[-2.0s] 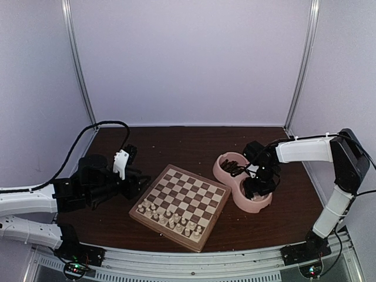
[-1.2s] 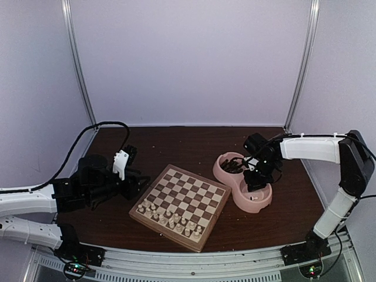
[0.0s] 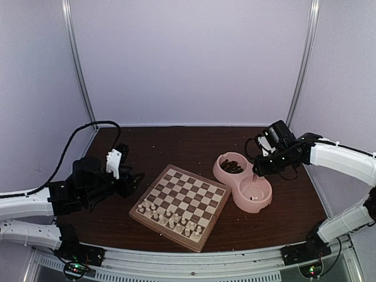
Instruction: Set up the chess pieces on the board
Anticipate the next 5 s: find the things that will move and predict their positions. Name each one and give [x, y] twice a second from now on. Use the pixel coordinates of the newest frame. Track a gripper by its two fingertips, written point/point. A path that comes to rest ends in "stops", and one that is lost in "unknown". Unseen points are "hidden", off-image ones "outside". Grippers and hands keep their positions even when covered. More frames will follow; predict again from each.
white chess pawn: [254, 198] [253, 198] [252, 197] [249, 189] [253, 185] [254, 187] [254, 187] hidden hidden hidden hidden
pink double bowl: [243, 182] [243, 181] [243, 180] [246, 177] [250, 179] stops
robot's left gripper: [132, 168]/[144, 174] [133, 169]/[146, 177] [132, 168]/[146, 176] [132, 169]/[146, 177] [134, 169]/[147, 178] [134, 170]/[148, 179] [135, 170]/[148, 179] [136, 171]/[149, 179] [137, 172]/[150, 181] [142, 176]/[155, 184] [150, 181]/[161, 189]
robot's right gripper: [254, 170]/[261, 169] [252, 181]/[262, 179] [256, 181]/[269, 178] [260, 182]/[264, 181] [266, 188]/[270, 187] [266, 190]/[274, 188] [255, 185]/[262, 182] [252, 188]/[258, 186] [251, 188]/[254, 187] [252, 180]/[255, 179] [233, 186]/[236, 185]

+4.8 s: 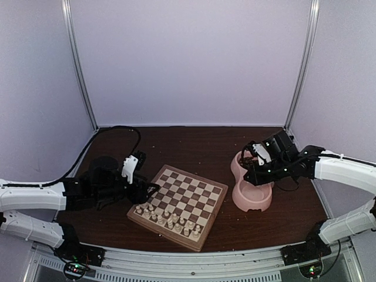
robot's left gripper: [147, 179]/[158, 187] [156, 183]/[166, 192] [163, 185]/[172, 195] [169, 172]/[178, 181] [177, 174]/[183, 180] [187, 181]/[191, 186] [191, 182]/[193, 185] [192, 181]/[193, 183] [192, 182]/[193, 183] [192, 185]/[193, 186] [193, 188]/[194, 190]
robot's right gripper: [244, 179]/[247, 178] [212, 189]/[215, 188] [202, 185]/[204, 184] [195, 174]/[198, 174] [189, 173]/[191, 172] [190, 177]/[192, 176] [187, 177]/[189, 176] [185, 177]/[187, 176] [184, 178]/[188, 175] [186, 183]/[192, 179] [188, 186]/[195, 183]

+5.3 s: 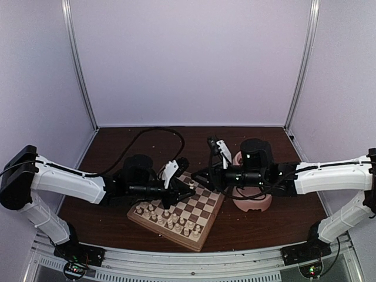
robot's left gripper: [193, 191]/[194, 193] [194, 191]/[195, 193] [194, 191]/[195, 193] [194, 191]/[195, 193] [193, 188]/[197, 195] [192, 185]/[196, 192] [189, 183]/[192, 190] [188, 179]/[192, 188] [189, 180]/[191, 186] stops
robot's right gripper: [192, 176]/[198, 173] [189, 182]/[194, 179] [188, 184]/[192, 182] [189, 183]/[192, 181] [190, 183]/[192, 182] [190, 183]/[191, 182] [191, 181]/[193, 180] [188, 177]/[189, 177] stops

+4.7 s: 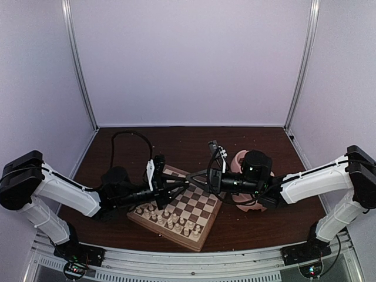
white chess pawn: [187, 182] [187, 183] [188, 182] [187, 174] [161, 185] [155, 190] hidden [160, 202] [160, 204] stops
robot's left gripper: [186, 180]/[188, 185] [187, 181]/[189, 185] [187, 183]/[188, 185] [185, 175]/[186, 176] [155, 185]/[157, 187] [150, 191]/[152, 192] [154, 199]/[156, 201] [155, 200]/[156, 202] stops
robot's right gripper: [187, 177]/[188, 177] [187, 178]/[188, 178] [187, 178]/[191, 178] [209, 162]/[219, 158] [217, 164]/[230, 159] [215, 166]/[228, 162] stops

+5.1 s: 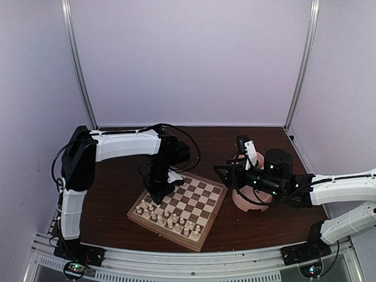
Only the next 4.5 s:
robot's left gripper: [156, 203]/[157, 204] [156, 206]/[157, 207] [156, 208]/[157, 209] [156, 208]/[158, 210] [156, 207]/[159, 211] [137, 154]/[156, 169] [114, 164]/[136, 175] [100, 153]/[122, 158] [85, 164]/[106, 169] [93, 161]/[111, 167]
robot's right gripper: [215, 167]/[227, 162] [215, 167]/[227, 162] [215, 166]/[227, 162] [215, 166]/[228, 161] [215, 166]/[228, 161] [228, 162]/[242, 157] [231, 173]/[248, 165] [271, 142]/[288, 142] [283, 160]/[301, 159] [279, 152]/[299, 152]

